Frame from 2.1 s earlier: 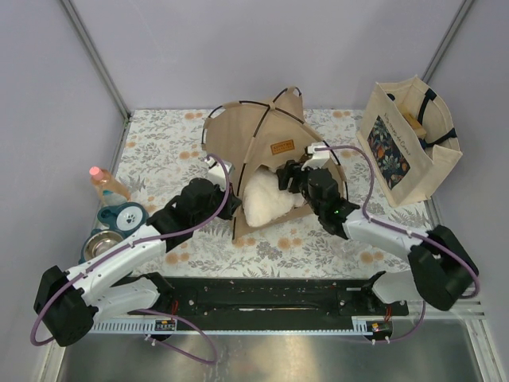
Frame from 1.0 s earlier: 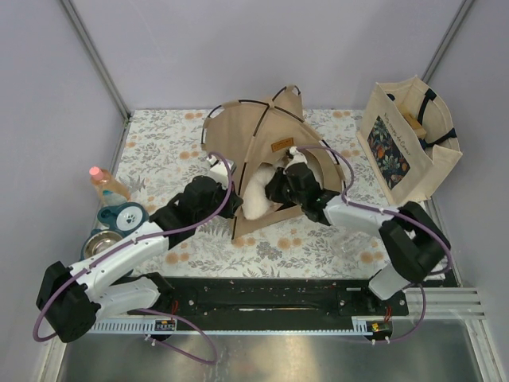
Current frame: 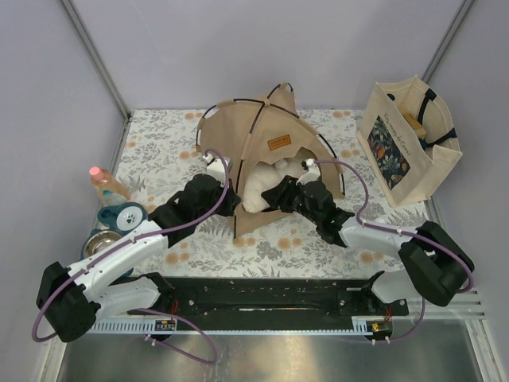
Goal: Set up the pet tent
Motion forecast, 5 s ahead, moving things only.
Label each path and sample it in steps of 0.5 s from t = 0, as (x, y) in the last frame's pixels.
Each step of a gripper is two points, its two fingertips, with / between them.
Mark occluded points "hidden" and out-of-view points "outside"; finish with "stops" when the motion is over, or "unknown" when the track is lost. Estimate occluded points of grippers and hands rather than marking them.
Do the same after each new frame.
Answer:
tan fabric pet tent: (269, 160) (269, 160) (269, 160) (269, 160) (267, 158) (258, 148) stops
white fluffy cushion: (279, 181) (282, 179) (282, 179) (282, 180) (279, 178) (266, 168) stops
teal pet feeder with steel bowl: (112, 237) (112, 237) (112, 237) (112, 237) (112, 237) (112, 237) (113, 237) (113, 237) (114, 237) (115, 237) (131, 230)
robot's left gripper: (238, 199)/(239, 199) (241, 201)/(241, 201) (239, 199)/(240, 199) (222, 192)/(244, 196) (235, 184)/(236, 184) (202, 161)/(221, 161) (165, 174)/(195, 167) (124, 233)/(146, 212) (113, 245)/(122, 229) (119, 238)/(121, 235) (137, 225)/(137, 225)
robot's right gripper: (262, 194)/(271, 195) (242, 197)/(248, 198) (248, 202)/(260, 204) (291, 190)/(314, 192) (302, 194)/(328, 192) (303, 195)/(330, 193) (295, 178)/(322, 176) (280, 181)/(304, 181) (279, 189)/(303, 188) (283, 186)/(308, 185) (292, 187)/(317, 187)

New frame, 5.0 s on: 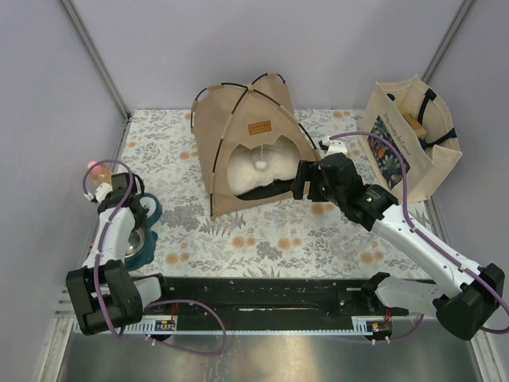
teal pet feeder with steel bowl: (132, 230) (145, 224) (162, 214) stops
clear plastic water bottle: (350, 244) (350, 244) (350, 244) (350, 244) (350, 244) (350, 244) (347, 242) (332, 229) (321, 203) (317, 183) (319, 180)
robot's left gripper: (138, 224)/(138, 224) (149, 219)/(149, 219) (169, 211)/(173, 208) (158, 215)/(178, 201) (154, 194)/(178, 179) (168, 191)/(192, 179) (178, 186)/(200, 178) (200, 180)/(217, 182) (258, 191)/(274, 206) (296, 180)/(318, 199) (300, 178)/(323, 193)
robot's right gripper: (292, 187)/(317, 187) (295, 187)/(320, 187) (298, 190)/(322, 192) (299, 191)/(325, 194) (343, 204)/(368, 220) (357, 219)/(378, 239) (348, 224)/(369, 243) (328, 215)/(340, 231) (318, 185)/(322, 204) (319, 166)/(316, 188) (319, 164)/(315, 186)

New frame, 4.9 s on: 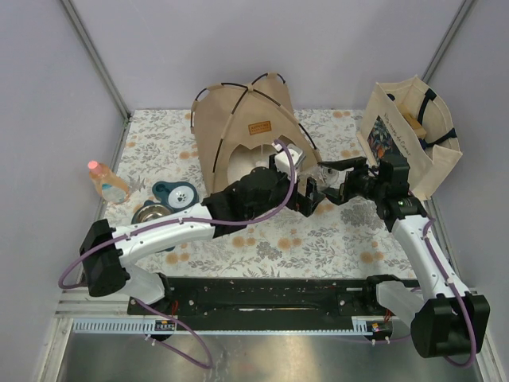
clear plastic water bottle: (319, 180) (318, 179) (292, 194) (227, 212) hidden (160, 179) (155, 172) (149, 171) (142, 170) stops
robot's left gripper: (299, 178)/(324, 194) (304, 180)/(322, 191) (279, 191)/(297, 203) (214, 216)/(234, 225) (177, 212)/(200, 214) (153, 185)/(174, 178) (147, 179)/(166, 170) (145, 179)/(164, 169) (134, 178)/(153, 167) (129, 184)/(152, 168) (120, 177)/(145, 161)
robot's right gripper: (319, 164)/(315, 186) (319, 162)/(315, 191) (320, 181)/(322, 209) (321, 201)/(329, 227) (321, 203)/(330, 228) (319, 202)/(329, 227) (316, 197)/(328, 221) stops

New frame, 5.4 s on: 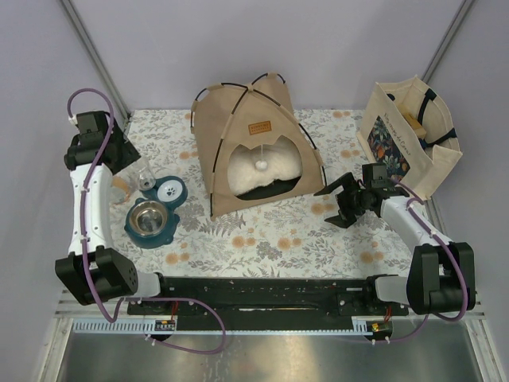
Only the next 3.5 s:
robot's left gripper: (119, 169)/(134, 158) (121, 171)/(131, 164) (116, 164)/(126, 157) (110, 171)/(133, 154) (104, 165)/(129, 146) (146, 187)/(170, 171) (147, 215)/(172, 205) (120, 228)/(151, 219)
robot's right gripper: (315, 195)/(326, 219) (315, 196)/(325, 220) (314, 195)/(324, 219) (314, 195)/(324, 219) (314, 193)/(325, 217) (328, 192)/(346, 212) (380, 186)/(405, 206) (431, 210)/(454, 235)

